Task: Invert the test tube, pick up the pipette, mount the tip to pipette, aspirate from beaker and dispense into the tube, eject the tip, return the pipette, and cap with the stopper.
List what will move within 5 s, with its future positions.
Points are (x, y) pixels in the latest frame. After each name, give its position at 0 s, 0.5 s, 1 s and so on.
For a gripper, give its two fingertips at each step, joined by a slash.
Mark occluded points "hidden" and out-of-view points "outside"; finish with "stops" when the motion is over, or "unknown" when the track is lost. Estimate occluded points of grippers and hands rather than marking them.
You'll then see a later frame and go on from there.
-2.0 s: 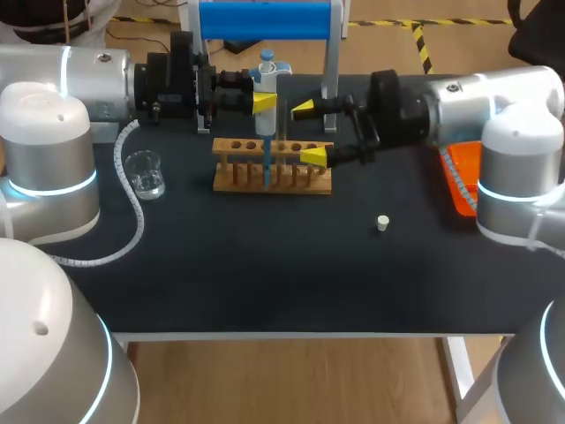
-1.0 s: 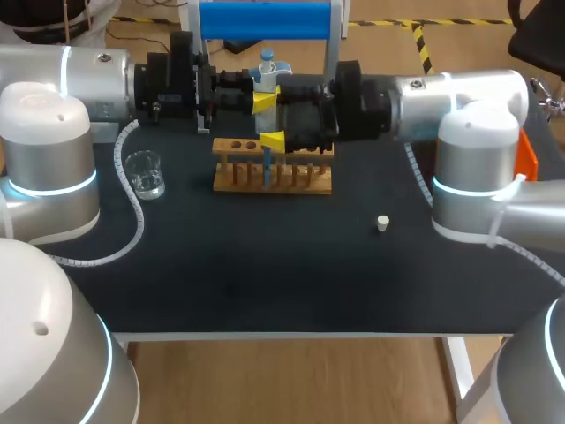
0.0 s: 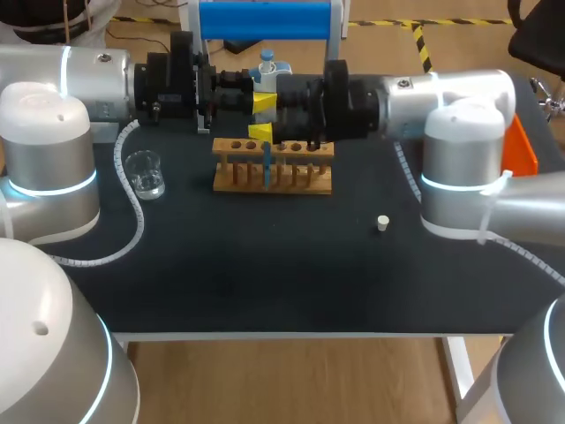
white and blue pipette: (267, 111) (267, 111) (267, 111) (268, 111) (299, 102) (373, 72) (455, 59) (501, 70) (510, 82) stops
clear pipette tip: (267, 194) (267, 194) (270, 194) (269, 194) (300, 176) (367, 144) (433, 132) (475, 138) (484, 149) stops
robot's left gripper: (275, 85)/(276, 95) (275, 85)/(276, 95) (276, 85)/(277, 95) (275, 82)/(278, 98) (274, 71)/(279, 109) stops
robot's right gripper: (245, 129)/(244, 106) (244, 122)/(244, 112) (245, 121)/(245, 112) (246, 122)/(245, 112) (277, 113)/(276, 104) (357, 86)/(353, 78) (432, 71)/(428, 63) (487, 80)/(482, 71) (491, 94)/(487, 85) (492, 99)/(487, 90) (493, 98)/(488, 90)

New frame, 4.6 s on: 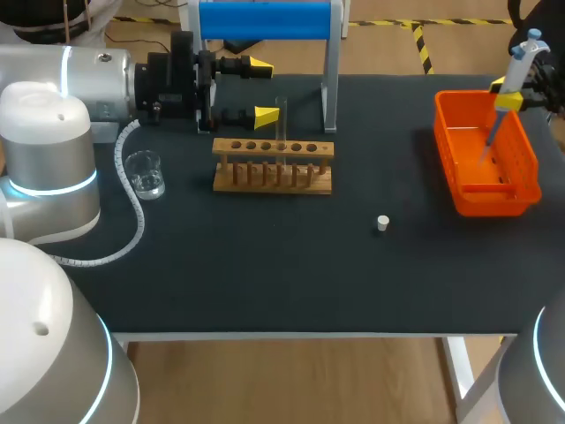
robot's left gripper: (274, 71)/(279, 109) (274, 71)/(279, 109) (274, 71)/(279, 109) (286, 68)/(293, 104) (346, 47)/(359, 77) (425, 21)/(434, 51) (484, 20)/(494, 48) (495, 30)/(498, 39) (496, 35)/(496, 35) (509, 28)/(509, 28) (520, 28)/(520, 28)

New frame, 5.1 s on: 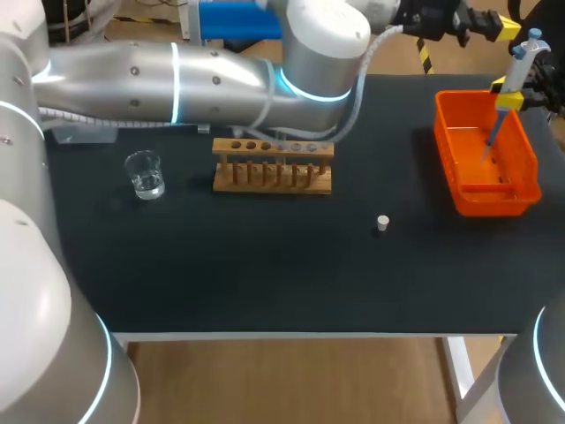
robot's left gripper: (520, 29)/(520, 29) (524, 30)/(524, 30) (526, 36)/(526, 36) (526, 38)/(526, 38) (525, 42)/(525, 42) (522, 46)/(522, 46) (519, 52)/(519, 52) (518, 54)/(518, 54) (522, 43)/(522, 43) (509, 13)/(519, 35) (454, 31)/(466, 64)

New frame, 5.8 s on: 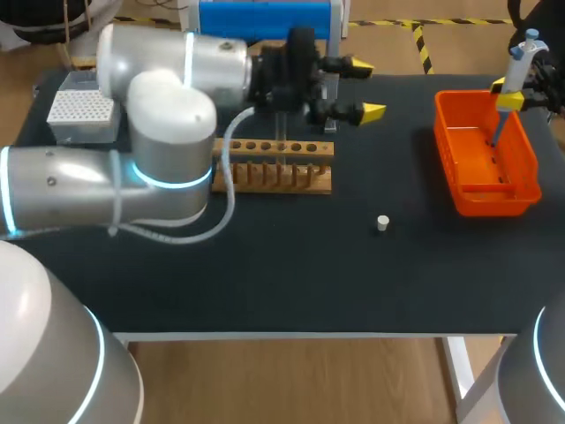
white and blue pipette: (512, 87) (512, 87) (512, 87) (512, 87) (512, 87) (512, 87) (477, 90) (441, 103) (396, 113) (357, 118) (330, 121)
robot's left gripper: (376, 72)/(386, 107) (337, 79)/(346, 113) (317, 85)/(329, 120) (308, 89)/(322, 125) stops
robot's right gripper: (494, 99)/(489, 90) (494, 99)/(489, 90) (494, 99)/(489, 90) (494, 99)/(489, 90) (494, 99)/(489, 90) (494, 99)/(489, 90) (464, 103)/(457, 94) (421, 121)/(415, 112) (377, 130)/(371, 120) (332, 137)/(327, 128) (305, 142)/(299, 133)

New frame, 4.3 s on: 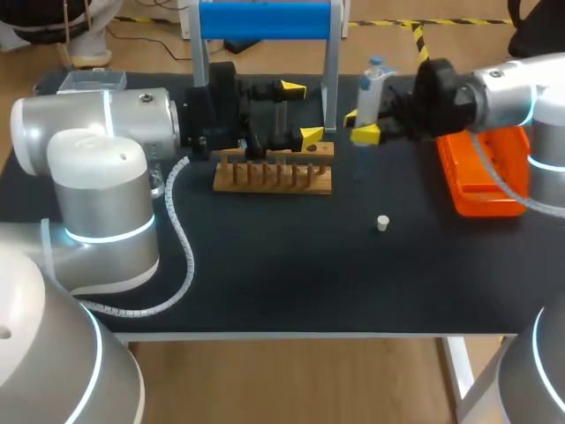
white and blue pipette: (367, 117) (341, 120) (314, 122) (310, 123) stops
robot's left gripper: (307, 92)/(322, 128) (307, 92)/(322, 128) (307, 92)/(322, 128) (307, 92)/(322, 128) (308, 95)/(321, 125) (312, 105)/(317, 115) stops
robot's right gripper: (349, 134)/(343, 125) (312, 142)/(307, 133) (296, 141)/(291, 132) (290, 141)/(286, 131) (287, 142)/(282, 131) (288, 142)/(284, 132) (292, 149)/(282, 123) (349, 124)/(338, 91) (353, 69)/(350, 40) (323, 42)/(325, 16) (323, 42)/(325, 16)

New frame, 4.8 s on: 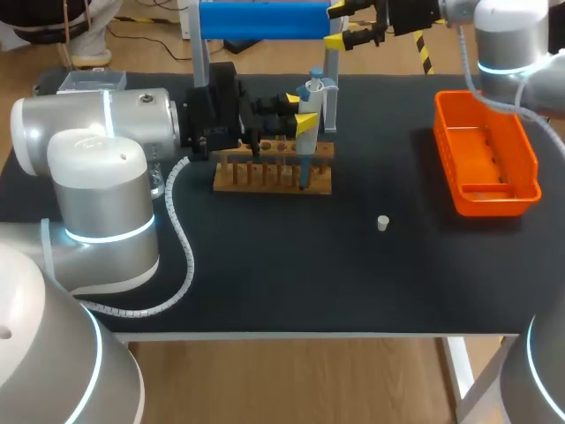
white and blue pipette: (309, 124) (309, 124) (291, 118) (225, 92) (163, 70) (170, 62) (178, 56) (190, 51) hidden hidden hidden
robot's left gripper: (312, 105)/(316, 115) (312, 105)/(316, 115) (294, 98)/(299, 108) (226, 75)/(232, 83) (165, 50)/(172, 55) (172, 36)/(182, 40) (178, 31)/(188, 35) (187, 24)/(198, 27) (197, 17)/(208, 20) (200, 14)/(211, 16) (205, 11)/(216, 14)

